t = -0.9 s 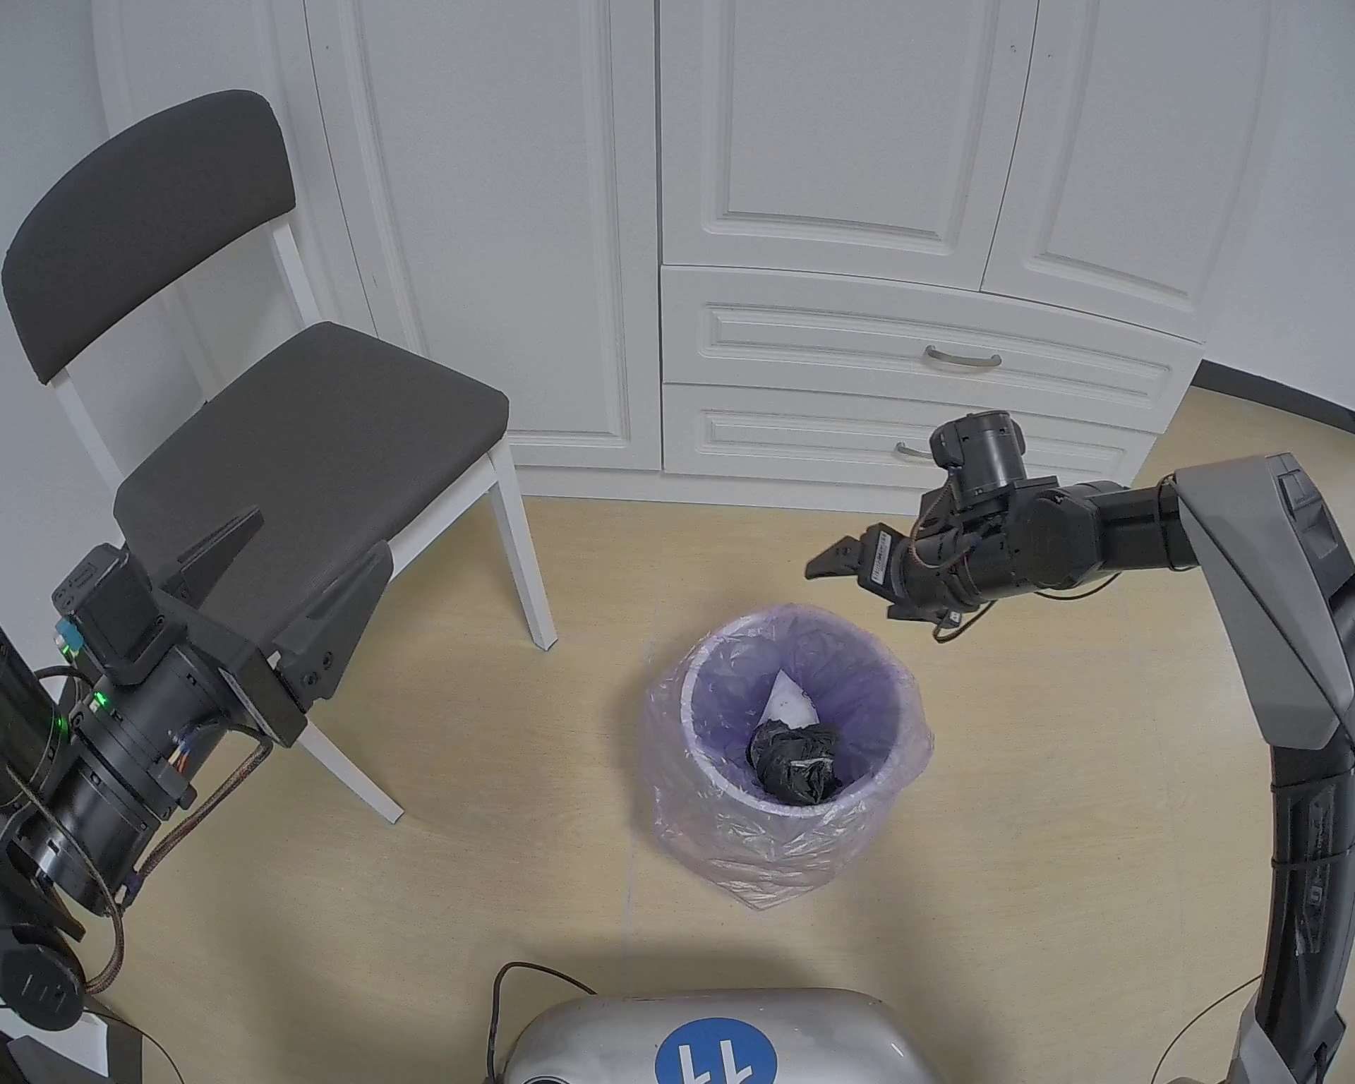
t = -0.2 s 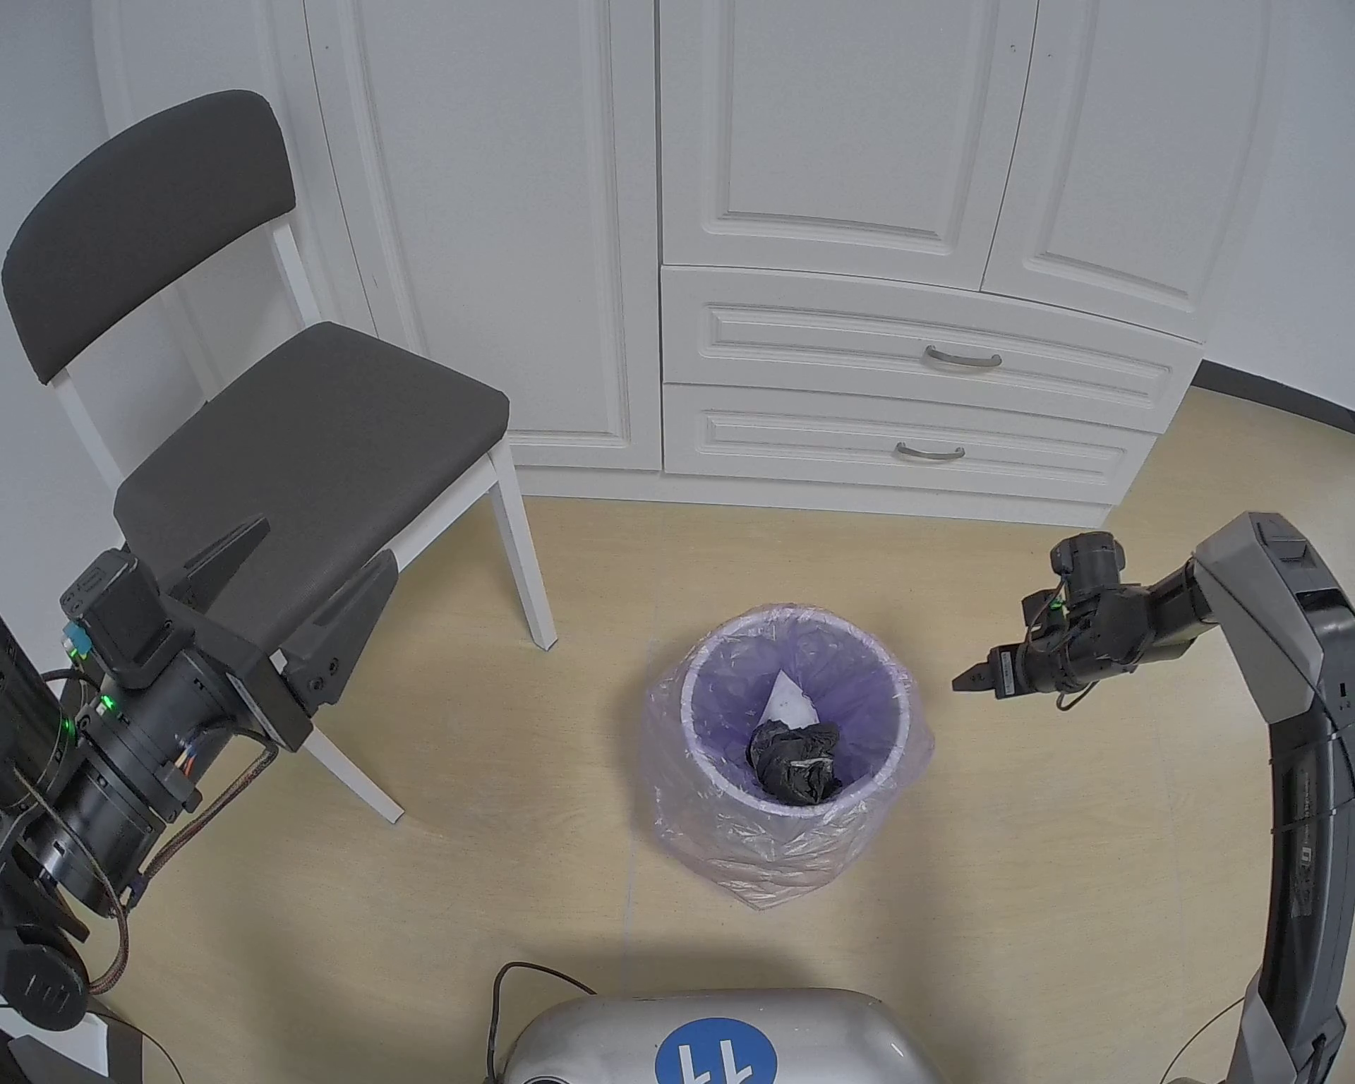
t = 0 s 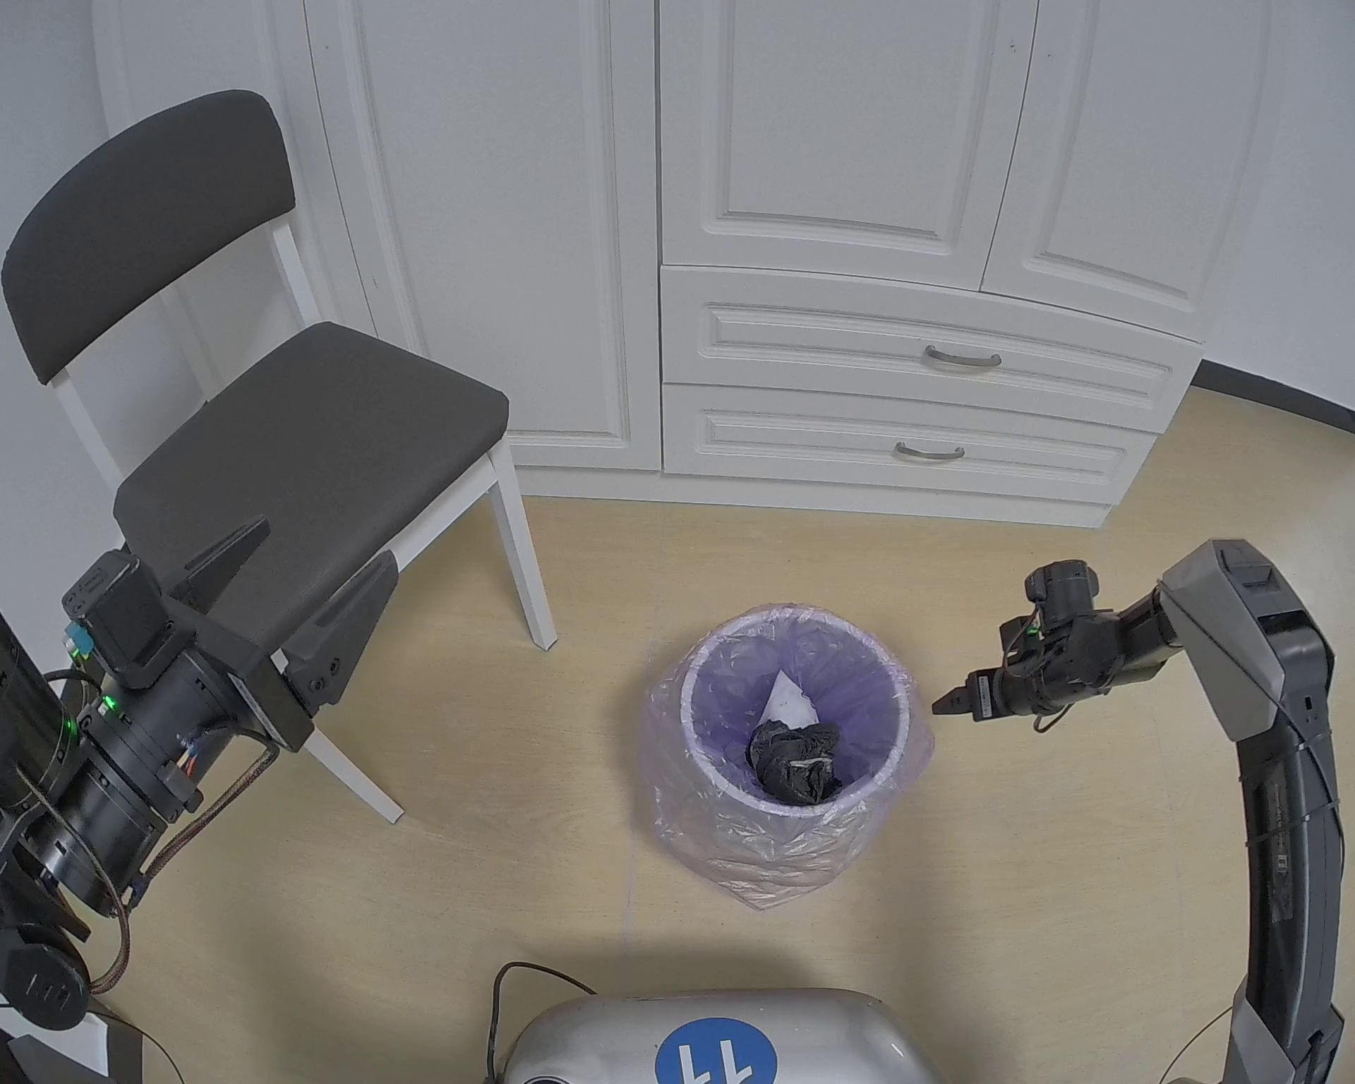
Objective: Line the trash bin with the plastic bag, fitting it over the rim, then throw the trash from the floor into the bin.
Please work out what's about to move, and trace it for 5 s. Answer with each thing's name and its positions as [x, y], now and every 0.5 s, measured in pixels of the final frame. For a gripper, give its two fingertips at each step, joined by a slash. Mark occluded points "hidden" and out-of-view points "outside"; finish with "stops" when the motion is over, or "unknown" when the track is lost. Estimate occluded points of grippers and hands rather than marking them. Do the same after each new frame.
robot's left gripper: [263, 525]/[384, 559] [267, 529]/[389, 563] [269, 532]/[391, 566] [266, 531]/[387, 566] [273, 551]/[395, 587] [233, 556]/[351, 589] [177, 520]/[289, 529] [144, 464]/[259, 466] [53, 391]/[159, 377] outside outside
robot's right gripper: [937, 709]/[1001, 700] [883, 702]/[948, 705] [881, 706]/[946, 714] [944, 669]/[1006, 671] [991, 611]/[1056, 595] [1029, 571]/[1104, 547] [1044, 570]/[1121, 543] [1087, 578]/[1167, 557] [1169, 466]/[1248, 469] [1287, 382]/outside [1354, 487]/outside

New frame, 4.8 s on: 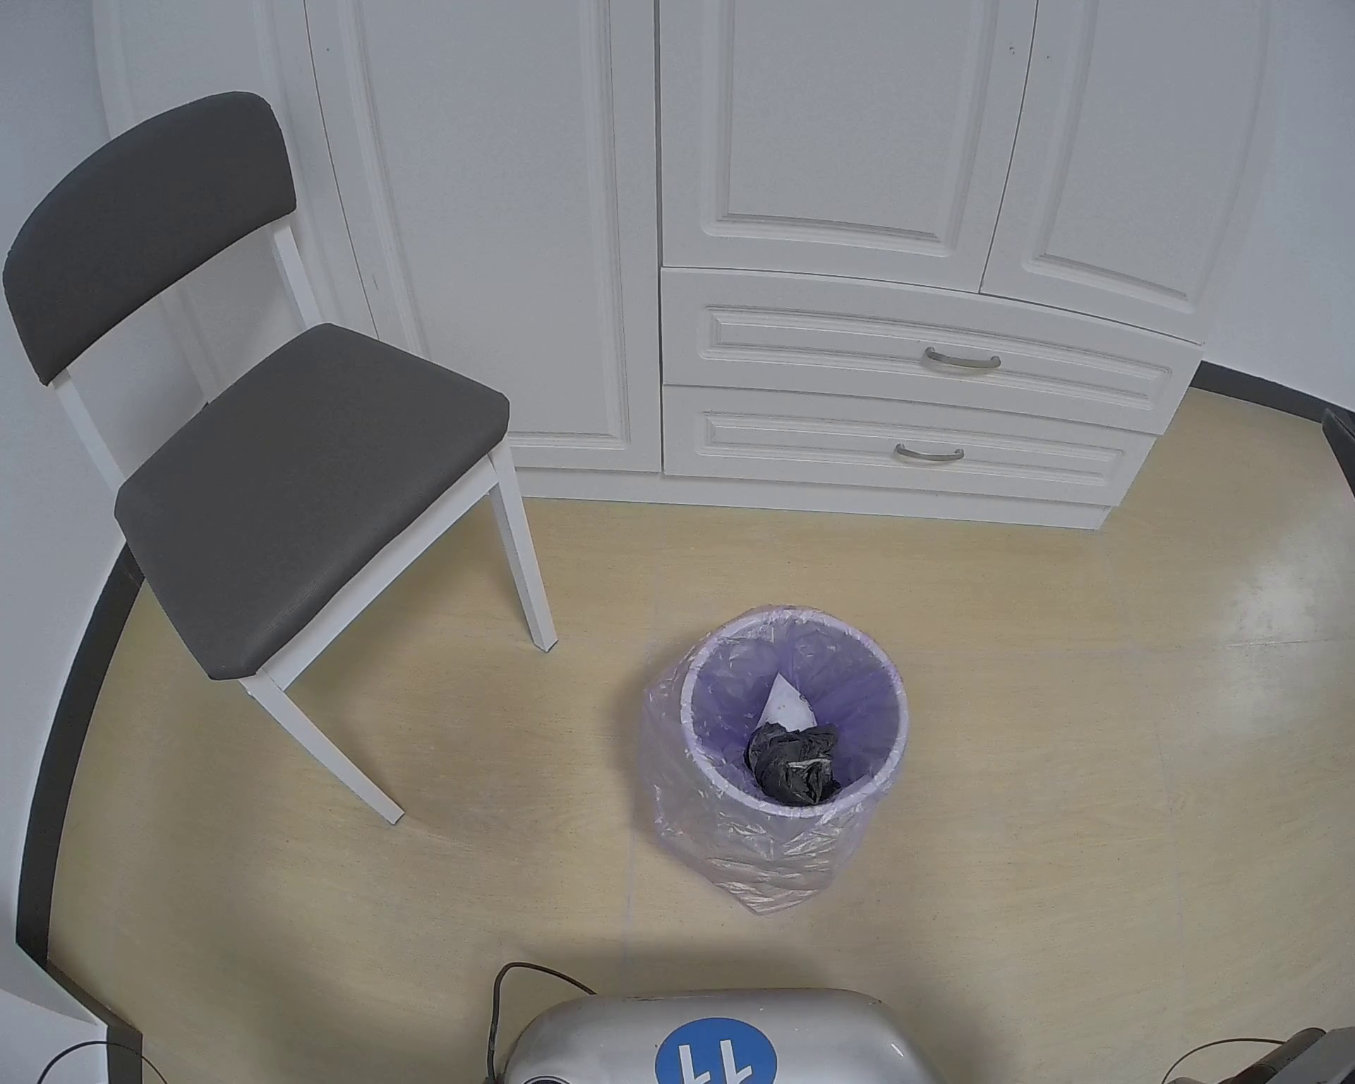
robot's left gripper: outside outside outside outside outside outside outside outside/[57, 871] [43, 891]/[134, 937] [36, 893]/[127, 932] [0, 883]/[100, 917]
robot's right gripper: [1332, 420]/outside outside outside outside outside outside outside [1353, 831]/outside [1299, 885]/outside [1299, 887]/outside [1323, 871]/outside

